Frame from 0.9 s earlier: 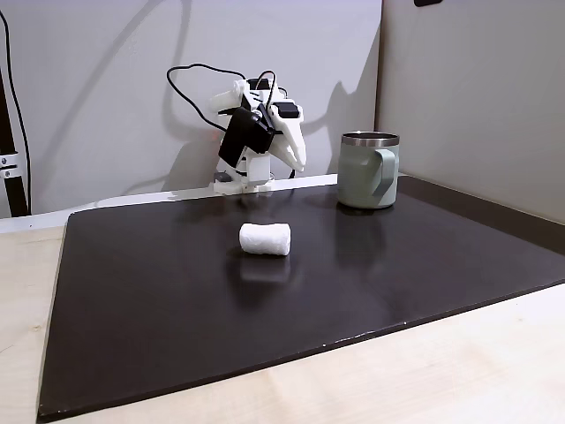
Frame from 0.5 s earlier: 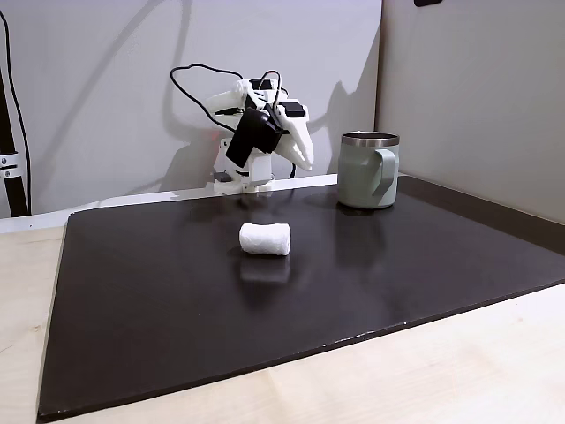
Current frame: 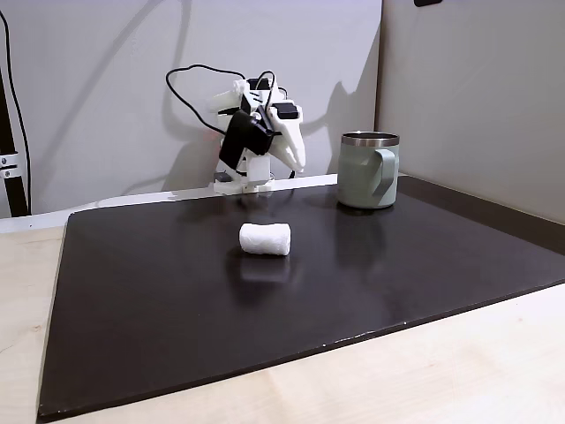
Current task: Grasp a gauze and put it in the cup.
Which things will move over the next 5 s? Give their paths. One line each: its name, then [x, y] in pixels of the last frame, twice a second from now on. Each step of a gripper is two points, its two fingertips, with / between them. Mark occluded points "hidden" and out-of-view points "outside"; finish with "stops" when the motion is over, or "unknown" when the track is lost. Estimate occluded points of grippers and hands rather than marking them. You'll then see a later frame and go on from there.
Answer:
white gauze roll: [265, 238] [265, 238] [265, 238] [265, 238] [265, 238] [265, 238] [267, 232] [266, 200] [273, 133] [324, 117] [374, 102]
white robot gripper: [298, 171]/[302, 170] [285, 152]/[290, 151] [273, 138]/[277, 138] [265, 155]/[266, 156] [263, 205]/[261, 207] [264, 236]/[261, 241] [263, 242]/[262, 249] [260, 212]/[259, 217] [267, 147]/[268, 149] [317, 129]/[326, 131] [367, 111]/[385, 112]

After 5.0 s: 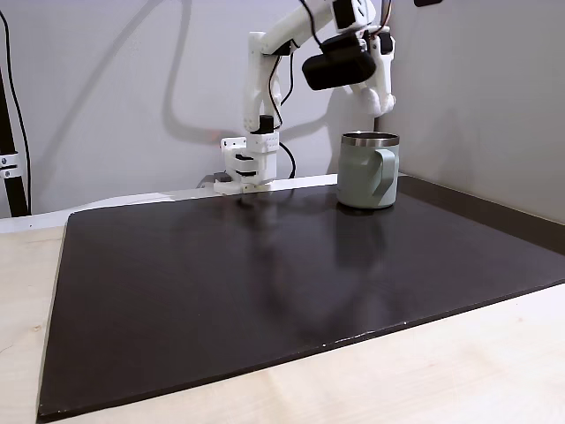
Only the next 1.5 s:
white gauze roll: [374, 102] [365, 113] [370, 131] hidden
white robot gripper: [367, 111]/[385, 112] [356, 123]/[375, 123] [356, 125]/[391, 121] [359, 125]/[409, 115]

